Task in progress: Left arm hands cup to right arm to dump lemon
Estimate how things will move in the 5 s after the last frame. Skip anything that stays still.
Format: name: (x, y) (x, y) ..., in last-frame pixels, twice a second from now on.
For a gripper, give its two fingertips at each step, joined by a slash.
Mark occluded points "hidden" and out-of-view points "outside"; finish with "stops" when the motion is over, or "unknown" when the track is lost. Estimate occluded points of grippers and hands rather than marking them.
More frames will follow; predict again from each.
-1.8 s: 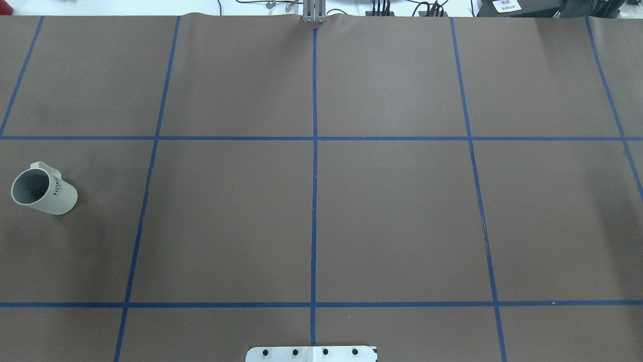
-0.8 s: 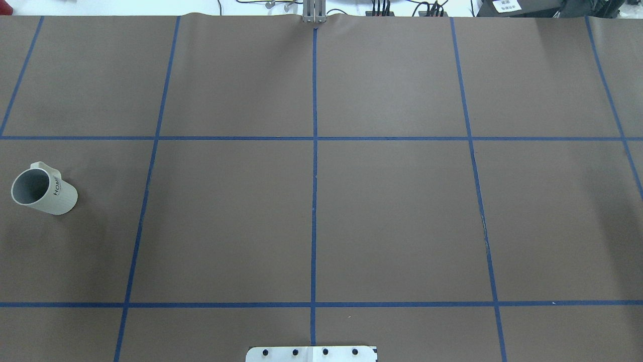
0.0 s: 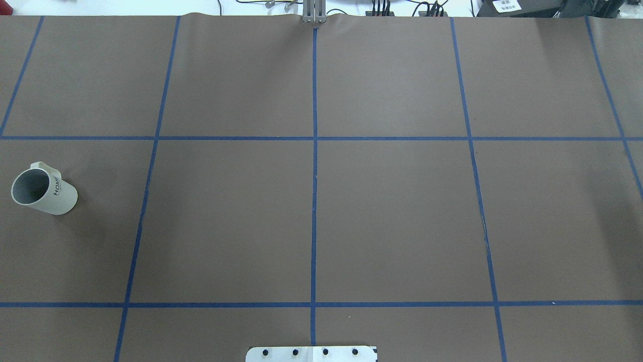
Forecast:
white mug: (45, 190) (45, 190) (45, 190) (45, 190) (48, 189) (64, 156) (109, 101) (185, 91) (255, 87) (297, 83) (316, 88)
robot's left gripper: outside outside outside/(24, 172) (9, 186)/(41, 188) (29, 190)/(35, 190) (48, 162)/(49, 162) (87, 103)/(88, 103) (173, 98)/(175, 97) (238, 94)/(240, 93) (282, 90)/(283, 89) (296, 91)/(298, 90)
robot's right gripper: outside outside outside outside outside outside outside (533, 63)/(569, 48) (426, 82)/(460, 67) (366, 125)/(400, 106) (347, 151)/(380, 130)

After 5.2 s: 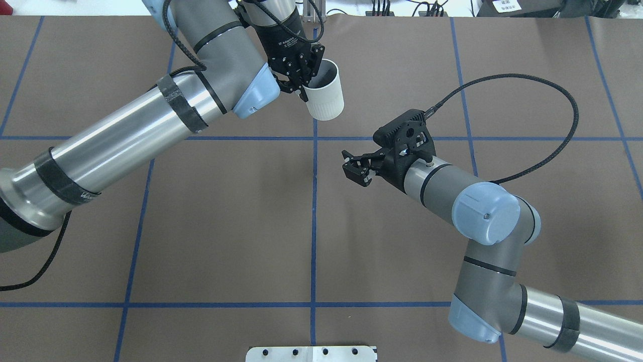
white mug: (323, 89) (341, 109) (352, 124) (358, 128) (362, 130) (362, 131) (359, 131) (373, 126) (437, 118) (555, 112) (621, 137)
robot's left gripper: (305, 97)/(306, 96) (324, 118)/(326, 117) (335, 132)/(336, 131) (342, 138)/(344, 137) (348, 141)/(350, 140) (348, 142)/(349, 141) (338, 141)/(361, 127) (319, 120)/(357, 95) (292, 85)/(329, 58) stops
robot's right gripper: (344, 152)/(378, 131) (343, 152)/(377, 131) (344, 152)/(378, 131) (344, 153)/(378, 131) (344, 154)/(378, 132) (344, 154)/(378, 132) (345, 152)/(375, 133) (351, 149)/(381, 131) (414, 138)/(447, 122) (528, 131)/(566, 119) (598, 150)/(631, 146)

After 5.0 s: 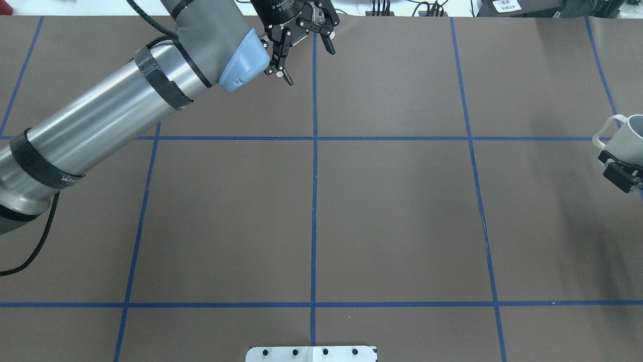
white mug: (627, 140) (640, 170) hidden hidden hidden hidden hidden hidden hidden hidden hidden
robot's left gripper: (292, 81)/(329, 53) (294, 79)/(332, 51) (299, 76)/(338, 48) (302, 72)/(341, 42) (303, 67)/(343, 38) stops
robot's right gripper: (602, 152)/(635, 149) outside outside outside outside outside outside outside outside outside outside

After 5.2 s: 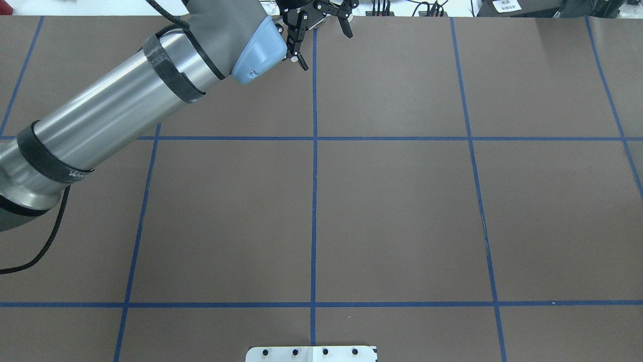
robot's left gripper: (306, 66)/(346, 36) (306, 66)/(346, 36) (306, 65)/(346, 36) (306, 65)/(345, 36) (306, 66)/(346, 37) (306, 67)/(346, 38) (304, 68)/(344, 40) (302, 69)/(341, 40) (292, 60)/(332, 33) (281, 48)/(322, 21) (275, 43)/(315, 17)
robot's right gripper: outside outside outside outside outside outside outside outside outside outside (466, 26)/(502, 17)

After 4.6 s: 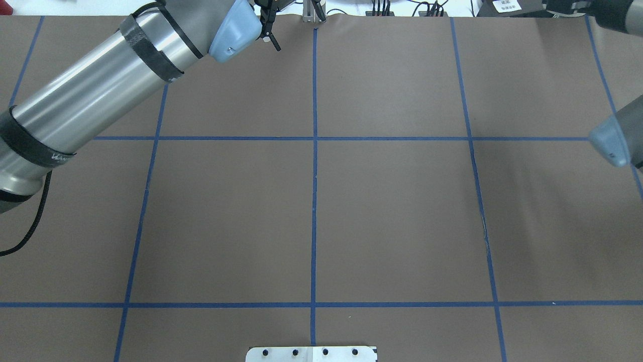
white mug: hidden hidden (413, 47) (383, 76) (361, 89) (349, 87) (349, 86) (349, 86) (349, 86) (349, 85) (346, 81)
robot's left gripper: (279, 46)/(319, 20) (273, 44)/(313, 18) (277, 48)/(317, 23) (280, 49)/(321, 24) (285, 59)/(326, 35) (296, 72)/(337, 50) (301, 76)/(339, 56) (309, 86)/(344, 69) (317, 97)/(348, 82) (321, 99)/(343, 88) (328, 97)/(337, 93)
robot's right gripper: outside (445, 36)/(481, 25) (394, 68)/(430, 56) (364, 98)/(399, 85) (344, 107)/(379, 94) (336, 105)/(371, 92) stops

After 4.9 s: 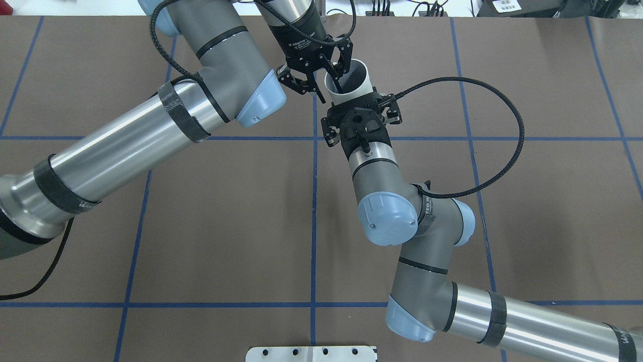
white mug: (349, 84) (332, 67) (316, 49) (300, 31) (215, 13) (143, 46) (81, 86) (53, 130) (47, 155) (48, 164) (48, 173)
robot's left gripper: (325, 98)/(339, 92) (332, 95)/(333, 94) (327, 86)/(329, 85) (282, 37)/(283, 36) (192, 14)/(194, 13) (118, 34)/(120, 34) (59, 87)/(60, 87) (25, 134)/(27, 134) (28, 162)/(30, 162) (18, 171)/(40, 171) outside/(31, 154)
robot's right gripper: (335, 102)/(371, 89) (334, 104)/(374, 89) (335, 104)/(375, 90) (335, 103)/(376, 88) (341, 82)/(382, 68) (388, 44)/(428, 36) (466, 28)/(508, 29) (535, 45)/(583, 41) (581, 70)/(633, 64) (597, 80)/outside (630, 78)/outside

